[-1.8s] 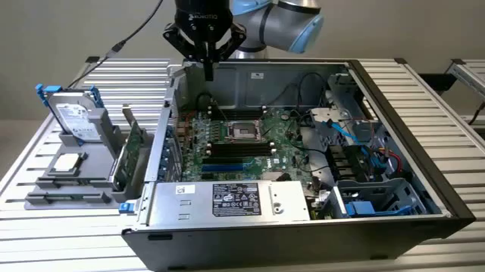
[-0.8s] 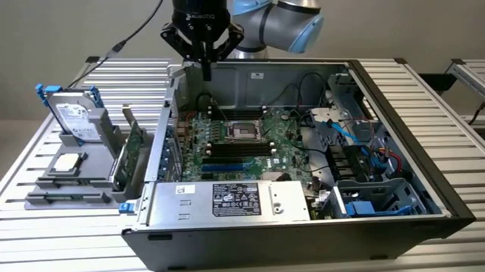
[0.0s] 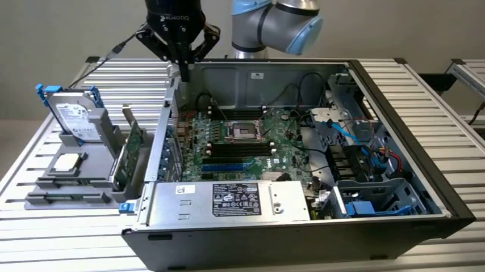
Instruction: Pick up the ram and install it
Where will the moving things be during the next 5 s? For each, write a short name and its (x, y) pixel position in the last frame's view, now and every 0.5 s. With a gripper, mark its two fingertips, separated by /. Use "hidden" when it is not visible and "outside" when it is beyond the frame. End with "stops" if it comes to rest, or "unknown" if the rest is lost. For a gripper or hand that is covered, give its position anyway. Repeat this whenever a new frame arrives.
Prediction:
gripper: (186, 79)/(186, 79) (174, 80)/(173, 80) (161, 82)/(161, 82) (149, 84)/(148, 84) (136, 86)/(136, 86) (123, 88)/(123, 88) (110, 91)/(110, 91) (99, 94)/(98, 94) (90, 99)/(90, 99) (83, 104)/(83, 104) (72, 110)/(72, 110)

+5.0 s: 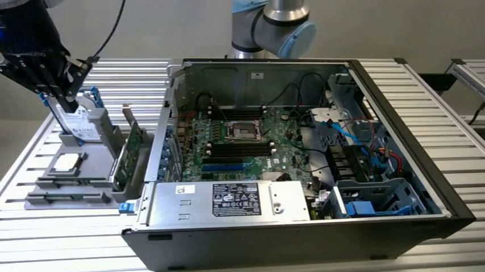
gripper: (72, 110)/(72, 110) (64, 118)/(64, 118) (59, 124)/(58, 124) (54, 129)/(53, 129) (47, 134)/(47, 134) (47, 134)/(47, 134) (52, 135)/(42, 134) (58, 135)/(35, 134) stops

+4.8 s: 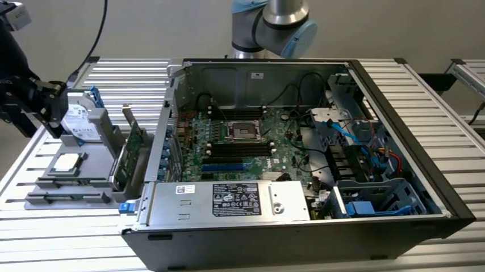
gripper: (58, 135)/(33, 134) (59, 135)/(32, 136) (59, 135)/(32, 138) (59, 135)/(32, 140) (59, 136)/(32, 142) (60, 136)/(32, 144) (60, 137)/(33, 146) (60, 138)/(33, 148) (60, 139)/(34, 150) (61, 141)/(36, 153) (62, 142)/(39, 156)

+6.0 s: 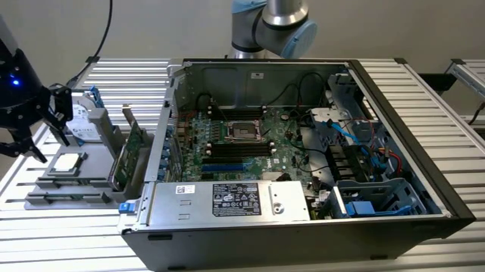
gripper: (63, 145)/(43, 161) (63, 146)/(44, 162) (62, 146)/(45, 163) (61, 147)/(46, 164) (61, 148)/(48, 165) (61, 150)/(49, 167) (59, 153)/(48, 170) (58, 156)/(47, 173) (56, 158)/(45, 176) (56, 163)/(45, 181) (57, 168)/(47, 186)

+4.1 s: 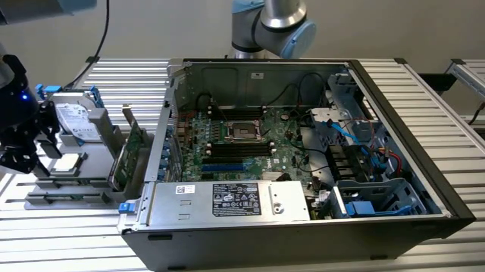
gripper: (56, 159)/(45, 177) (56, 164)/(46, 182) (57, 169)/(47, 186) (59, 173)/(49, 191) (60, 176)/(52, 194) (61, 180)/(53, 197) (62, 182)/(55, 200) (64, 185)/(57, 202) (67, 186)/(60, 204) stops

